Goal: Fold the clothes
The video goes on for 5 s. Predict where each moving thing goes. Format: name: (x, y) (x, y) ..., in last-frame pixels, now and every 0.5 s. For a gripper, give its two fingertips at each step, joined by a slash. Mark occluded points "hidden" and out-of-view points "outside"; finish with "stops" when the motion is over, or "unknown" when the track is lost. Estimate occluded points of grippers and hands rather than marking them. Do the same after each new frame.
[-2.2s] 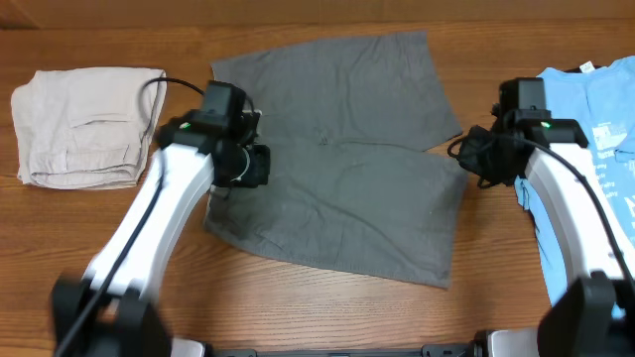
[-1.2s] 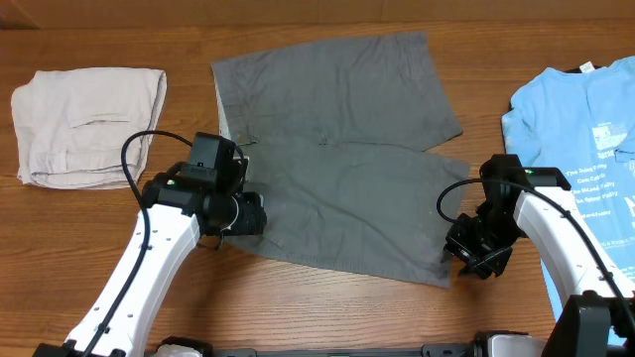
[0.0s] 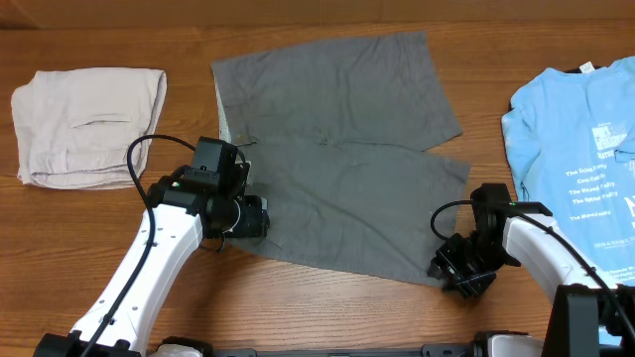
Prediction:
grey shorts: (340, 157) (340, 157) (340, 157) (342, 159) (342, 160) (342, 160) (342, 160) (341, 161) (341, 161) (335, 166) (328, 167)
robot's left gripper: (237, 226)/(267, 224) (235, 226)/(268, 223) (233, 226)/(271, 224) (236, 227)/(267, 225) (234, 231)/(278, 228) (223, 248)/(256, 234) (221, 248)/(246, 231) (216, 247)/(235, 230) (227, 244)/(228, 243) (224, 266)/(225, 266) (218, 260)/(218, 260)
robot's right gripper: (429, 276)/(443, 291) (430, 275)/(444, 292) (423, 275)/(452, 308) (434, 288)/(436, 292) (434, 289)/(435, 290) (435, 288)/(435, 289) (435, 288)/(435, 289) (435, 288)/(435, 288) (435, 288)/(435, 288) (440, 285)/(440, 286) (452, 253)/(452, 253)

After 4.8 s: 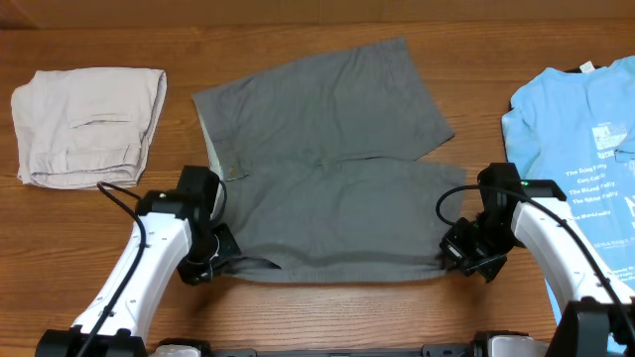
grey shorts: (329, 171) (325, 149) (325, 130) (324, 125) (323, 123) (328, 130) (344, 151) (356, 168) (356, 167) (355, 165) (351, 165)
robot's left gripper: (221, 272)/(221, 272) (216, 237)/(216, 236) (207, 180)/(207, 180) (193, 136)/(194, 136) (217, 164)/(217, 163) (217, 163)/(218, 163) (232, 179)/(233, 179) (242, 197)/(242, 197) (236, 160)/(236, 160) (232, 128)/(232, 128) (231, 134)/(235, 133)
robot's right gripper: (445, 270)/(445, 270) (465, 202)/(465, 202) (465, 124)/(465, 124) (424, 90)/(424, 90) (408, 121)/(408, 121) (409, 140)/(409, 140) (436, 192)/(436, 192) (451, 205)/(451, 205) (450, 159)/(450, 159) (444, 112)/(444, 112) (446, 101)/(447, 101)

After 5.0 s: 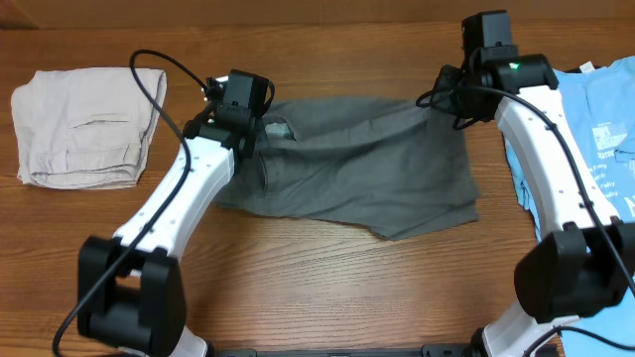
robot's left gripper: (231, 134)/(235, 133) (229, 142)/(232, 141) (233, 129)/(233, 129) (231, 135)/(231, 135) (232, 138)/(232, 138) (231, 136)/(231, 135) (229, 133)/(229, 133) (227, 121)/(228, 120) (235, 116)/(238, 115) (228, 111)/(245, 105) (232, 95)/(242, 92)
robot's right gripper: (446, 101)/(447, 101) (435, 110)/(435, 110) (431, 113)/(431, 113) (450, 123)/(450, 124) (481, 162)/(481, 162) (493, 181)/(493, 181) (489, 175)/(490, 176) (472, 148)/(472, 148) (454, 123)/(454, 123) (440, 104)/(446, 110) (438, 91)/(457, 100)

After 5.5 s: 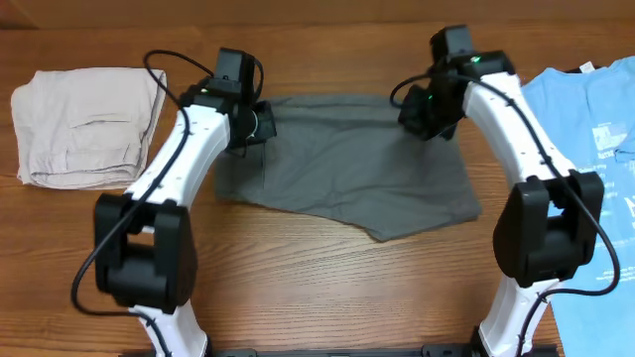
robot's left gripper: (260, 133)/(261, 133) (271, 124)/(271, 124) (267, 110)/(267, 110) (264, 113)/(264, 113) (289, 67)/(290, 67) (329, 113)/(329, 113) (318, 103)/(318, 103) (322, 160)/(322, 160) (319, 183)/(319, 183) (320, 181)/(320, 181) (239, 156)/(263, 150)
robot's right gripper: (403, 130)/(403, 130) (378, 125)/(378, 125) (383, 106)/(383, 106) (391, 104)/(391, 104) (436, 89)/(436, 89) (428, 114)/(428, 114) (440, 137)/(441, 137) (415, 198)/(415, 198) (458, 219)/(458, 219) (464, 216)/(468, 219) (465, 215)/(469, 219)

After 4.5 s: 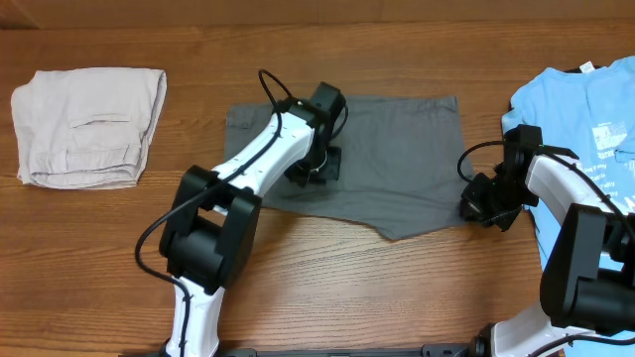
robot's left gripper: (320, 181)/(320, 181) (239, 156)/(263, 150) (216, 160)/(244, 152) (220, 169)/(246, 163) (222, 170)/(249, 166) (221, 167)/(253, 162) (219, 161)/(262, 154) (225, 169)/(260, 164) (239, 168)/(250, 166) (241, 171)/(241, 170) (236, 142)/(237, 142)
robot's right gripper: (464, 216)/(468, 219) (465, 215)/(469, 219) (464, 215)/(469, 219) (464, 215)/(469, 219) (464, 214)/(469, 219) (463, 214)/(469, 219) (460, 211)/(470, 219) (459, 210)/(470, 219) (459, 210)/(470, 219) (459, 196)/(463, 199) (410, 169)/(410, 169)

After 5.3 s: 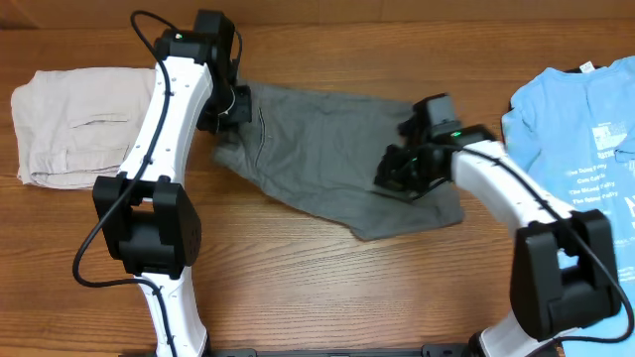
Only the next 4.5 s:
grey shorts: (343, 156) (343, 157) (341, 155) (341, 156) (341, 159) (343, 158) (345, 157) (358, 162) (368, 165) (371, 167)
robot's left gripper: (235, 128)/(235, 128) (247, 126)/(247, 126) (250, 117)/(250, 117) (255, 117)/(255, 117) (258, 118)/(258, 118) (265, 116)/(266, 116) (266, 106)/(266, 106) (298, 111)/(298, 111) (320, 110)/(321, 110) (346, 117)/(347, 117)
robot's right gripper: (373, 183)/(373, 183) (342, 196)/(342, 197) (327, 197)/(327, 197) (318, 207)/(318, 207) (328, 168)/(328, 168) (309, 175)/(309, 175) (380, 154)/(380, 154) (433, 200)/(433, 200) (433, 215)/(433, 215) (432, 214)/(433, 215)

